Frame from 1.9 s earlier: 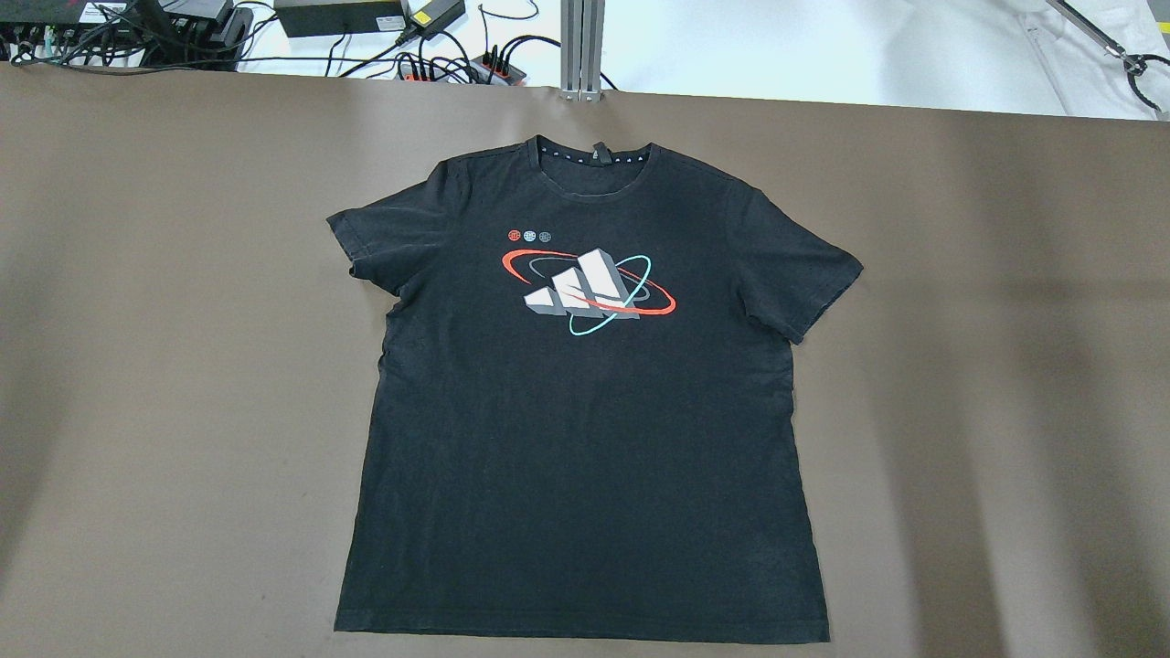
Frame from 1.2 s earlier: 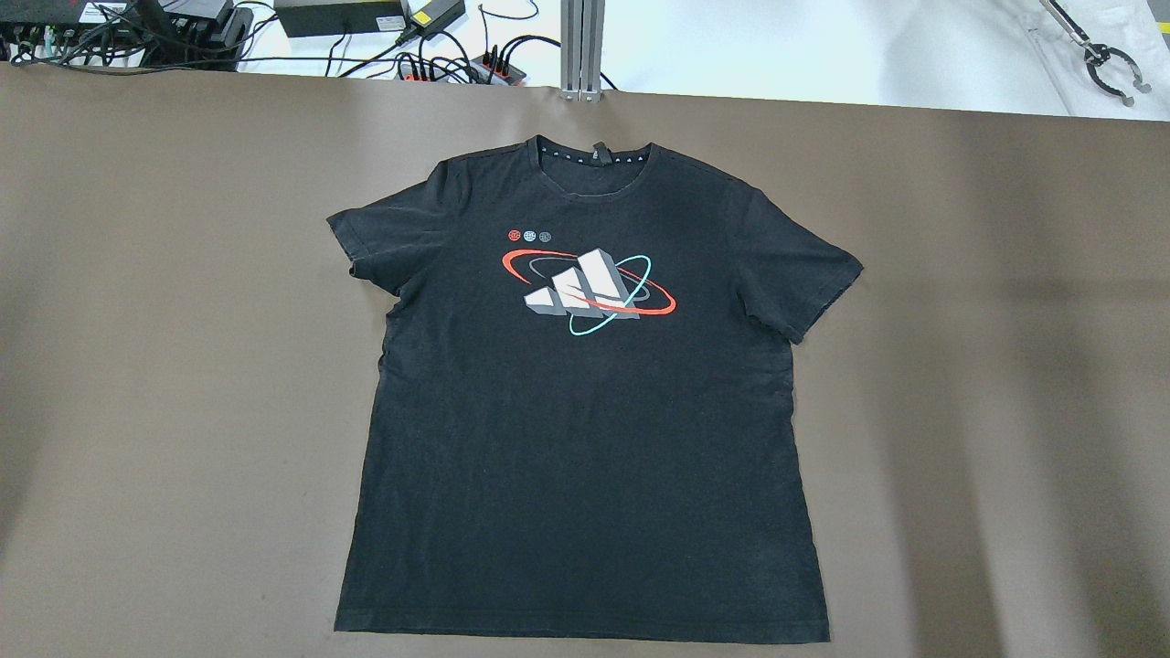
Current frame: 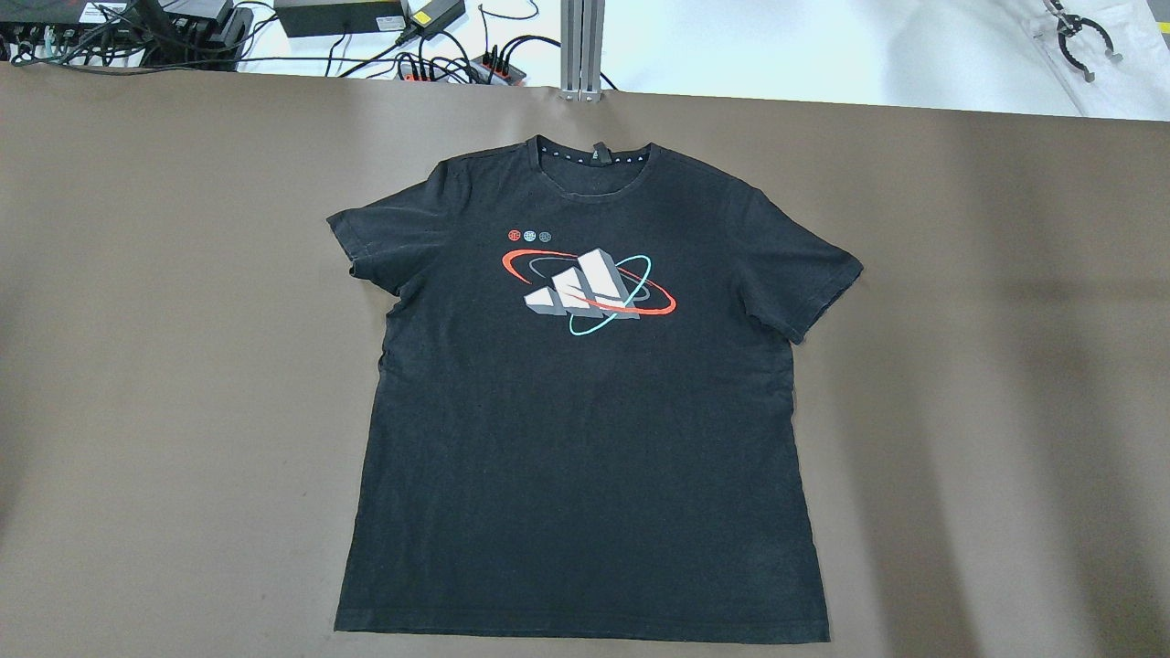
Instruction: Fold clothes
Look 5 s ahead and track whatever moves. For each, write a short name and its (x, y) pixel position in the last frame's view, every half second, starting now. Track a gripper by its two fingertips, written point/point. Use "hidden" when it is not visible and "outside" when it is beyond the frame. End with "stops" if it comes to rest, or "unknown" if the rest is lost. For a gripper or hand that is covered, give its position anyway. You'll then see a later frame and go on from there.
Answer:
robot's right gripper: outside (956, 254)/(1012, 273) (863, 228)/(915, 247) (842, 226)/(889, 230) (841, 260)/(879, 255) (846, 274)/(878, 268) (854, 265)/(854, 265) (808, 265)/(808, 265) (750, 249)/(750, 249) (713, 250)/(714, 250) (703, 255)/(704, 255)

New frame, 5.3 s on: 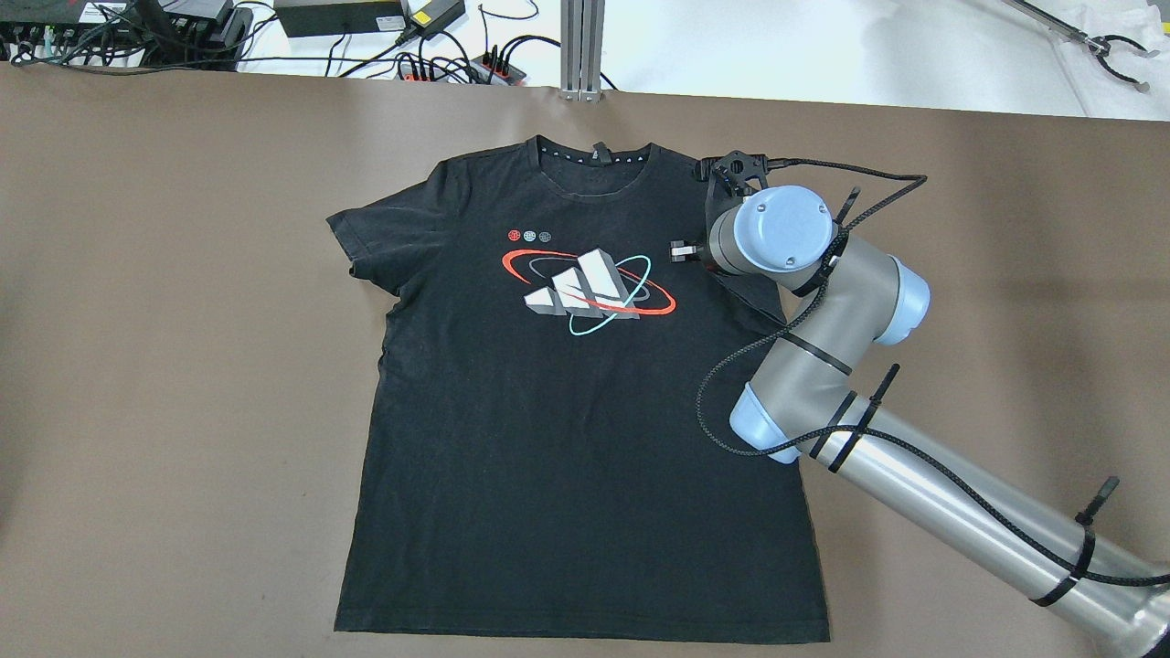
robot's left gripper: outside outside outside (128, 251)/(191, 264) (271, 239)/(312, 246) (319, 229)/(327, 230) (329, 222)/(340, 224) (326, 222)/(342, 224) (349, 211)/(349, 211) (412, 192)/(413, 192) (490, 200)/(491, 200)
robot's right gripper: (701, 255)/(701, 255) (700, 256)/(701, 256) (694, 266)/(695, 265) (662, 262)/(702, 262) (654, 263)/(712, 263) (657, 265)/(714, 264) stops

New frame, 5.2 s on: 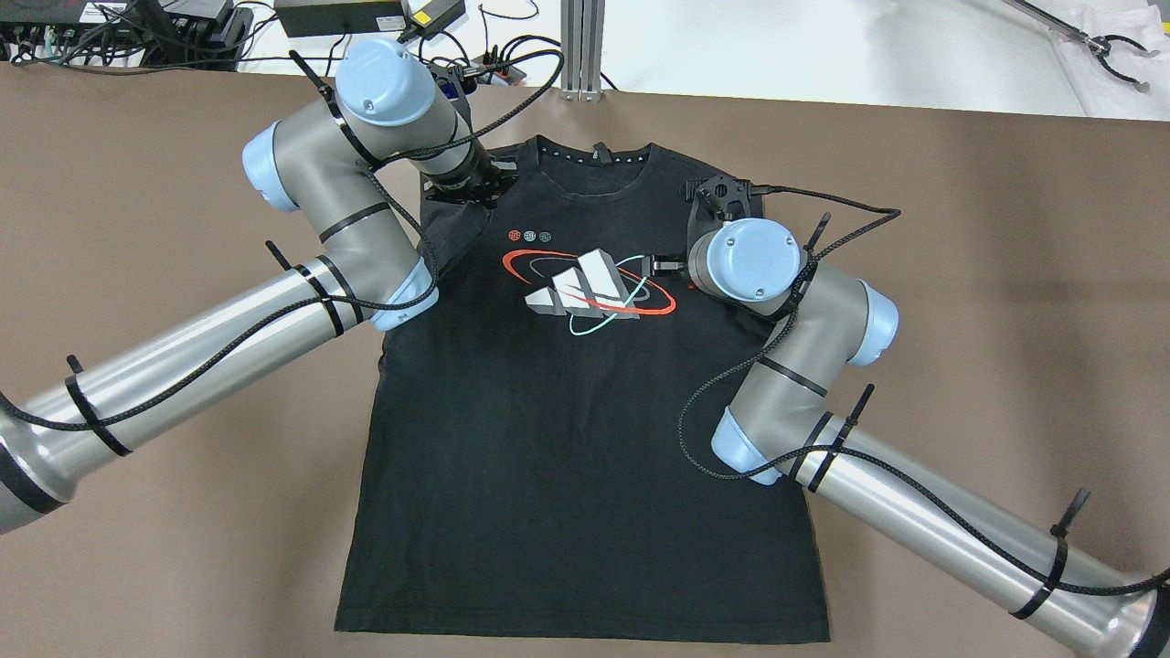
robot's left gripper: (500, 208)/(500, 208) (509, 217)/(510, 217) (529, 236)/(530, 236) (502, 261)/(537, 251) (453, 355)/(512, 337) (477, 415)/(536, 393) (484, 468)/(545, 447) (487, 475)/(548, 454) (490, 476)/(550, 456) (462, 503)/(522, 482) (341, 623)/(399, 605)
robot's right gripper: (662, 269)/(719, 269) (659, 275)/(716, 275) (654, 280)/(712, 280) (644, 278)/(702, 278) (664, 364)/(726, 370) (751, 480)/(817, 493) (796, 560)/(861, 581) (795, 603)/(847, 622) (807, 614)/(832, 623) (816, 630)/(818, 631) (809, 631)/(811, 631)

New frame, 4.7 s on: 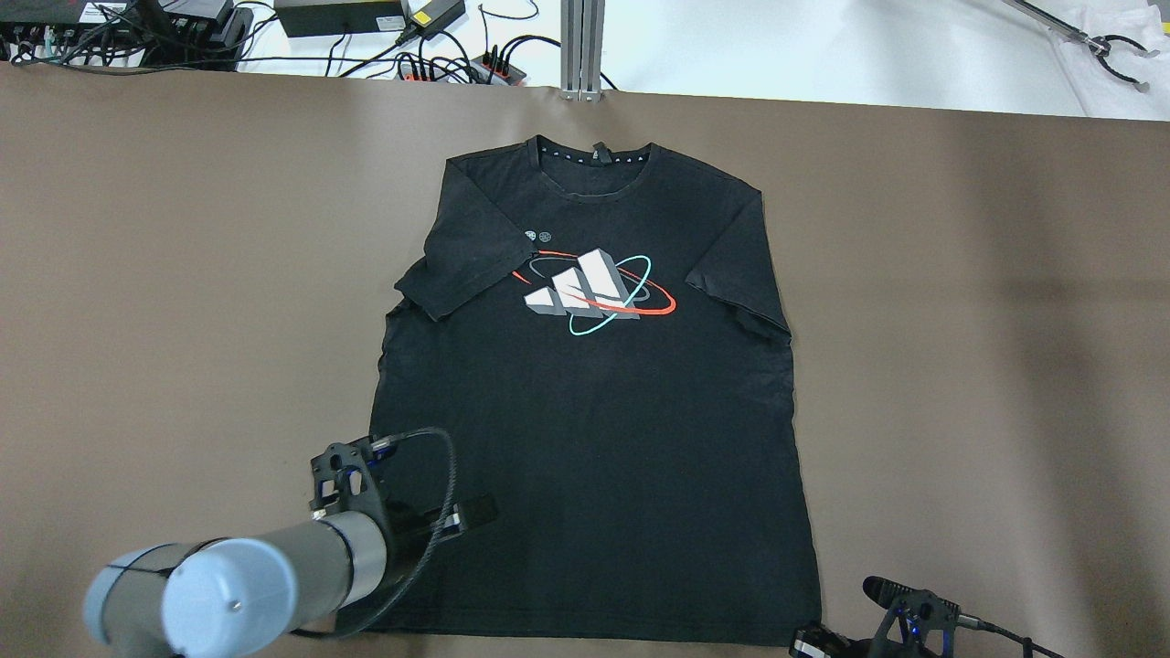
black printed T-shirt: (585, 402) (585, 402) (585, 402) (585, 402) (585, 402) (585, 402) (584, 404) (582, 398) (590, 338) (604, 285) (606, 264)
robot's left gripper: (397, 557)/(458, 535) (333, 651)/(378, 637) (331, 654)/(358, 646) (330, 644)/(357, 635) (330, 637)/(356, 629) (344, 622)/(344, 621) (326, 609)/(327, 609) (345, 498)/(345, 498) (406, 325)/(407, 325) (376, 243)/(377, 242) (362, 207)/(363, 207)
robot's right gripper: (813, 631)/(814, 632) (808, 630)/(810, 631) (809, 628)/(810, 629) (810, 627)/(811, 628) (810, 627)/(812, 628) (811, 628)/(813, 628) (792, 641)/(794, 642) (772, 552)/(774, 552) (796, 362)/(798, 362) (857, 226)/(859, 227) (845, 164)/(847, 165)

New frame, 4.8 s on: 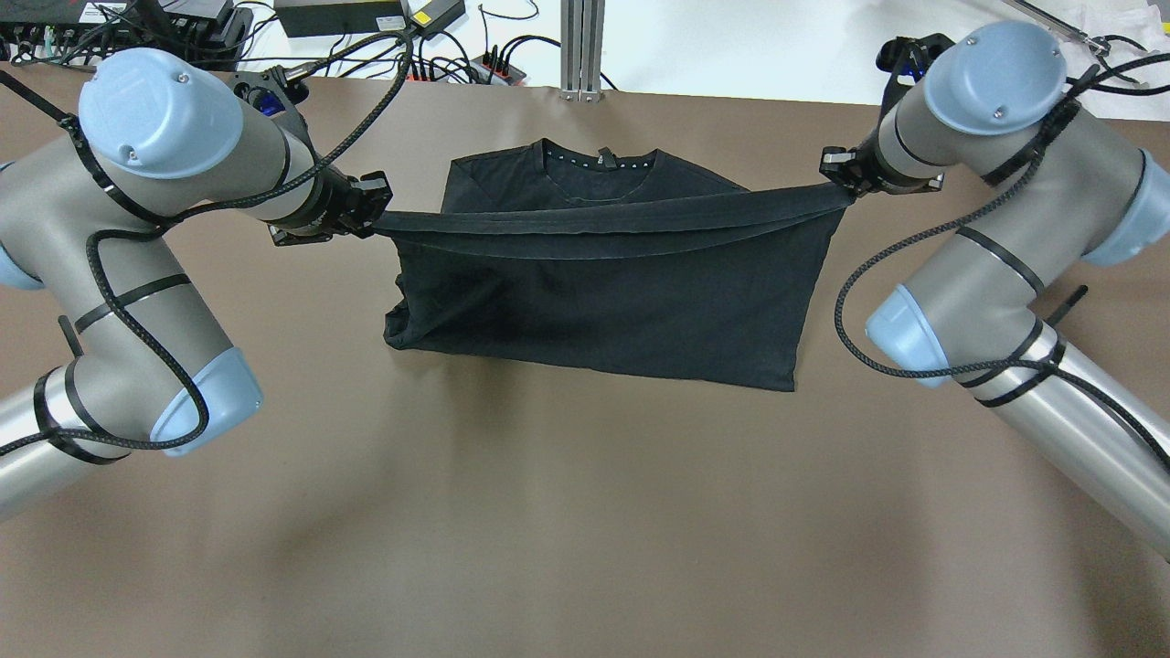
black printed T-shirt: (609, 269) (602, 258) (599, 257) (596, 256) (596, 256) (596, 258) (596, 258) (597, 260) (606, 279) (615, 298) (630, 354)
robot's left gripper: (364, 220)/(364, 220) (387, 176)/(387, 176) (405, 161)/(405, 161) (400, 156)/(401, 155) (379, 163)/(412, 145) (372, 172)/(416, 149) (386, 186)/(429, 161) (391, 189)/(434, 163) (392, 190)/(435, 165) (395, 192)/(437, 167) (403, 195)/(446, 170)
robot's right gripper: (850, 178)/(851, 178) (824, 169)/(825, 169) (798, 188)/(799, 189) (793, 182)/(795, 182) (742, 152)/(773, 169) (739, 263)/(773, 282) (758, 339)/(789, 356) (775, 350)/(804, 365) (786, 357)/(788, 358) (779, 438)/(780, 438) (765, 582)/(772, 585)

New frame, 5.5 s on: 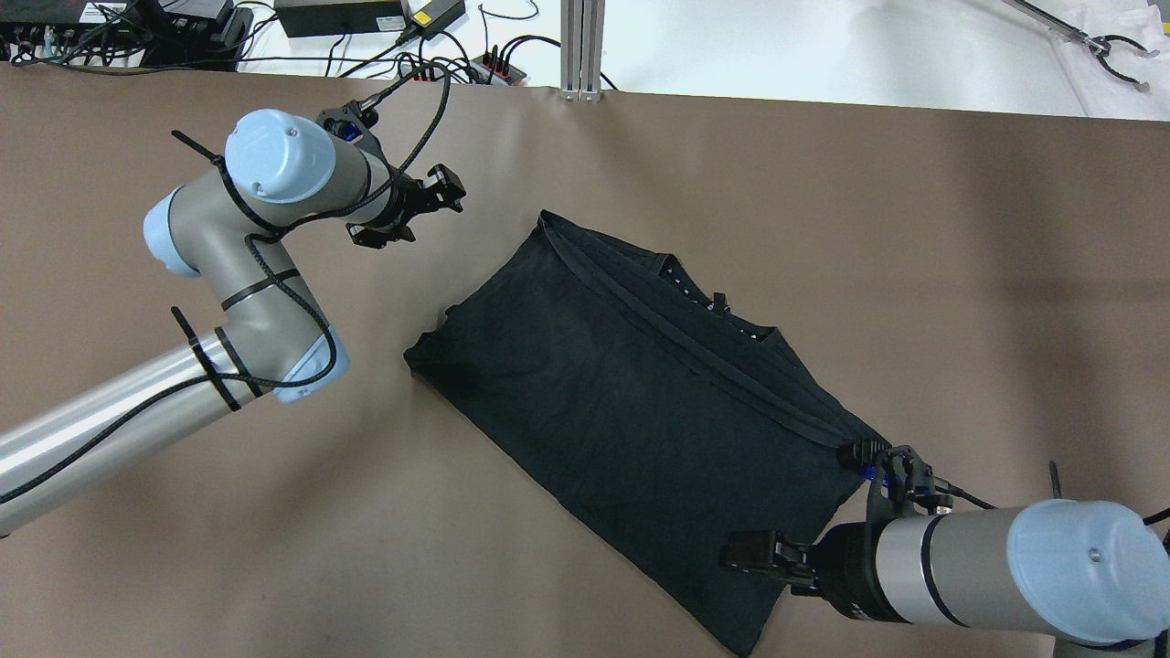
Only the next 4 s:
black printed T-shirt: (647, 417) (647, 417) (647, 417) (647, 417) (647, 417) (647, 417) (647, 417) (636, 407) (623, 376)
robot's left gripper: (415, 237)/(459, 210) (414, 343)/(460, 317) (415, 374)/(455, 354) (390, 338)/(426, 322) (410, 333)/(428, 324) (400, 364)/(441, 345) (421, 364)/(430, 360) (413, 305)/(413, 305) (458, 210)/(458, 210)
robot's right gripper: (723, 559)/(788, 583) (718, 526)/(782, 552) (718, 523)/(782, 548) stops

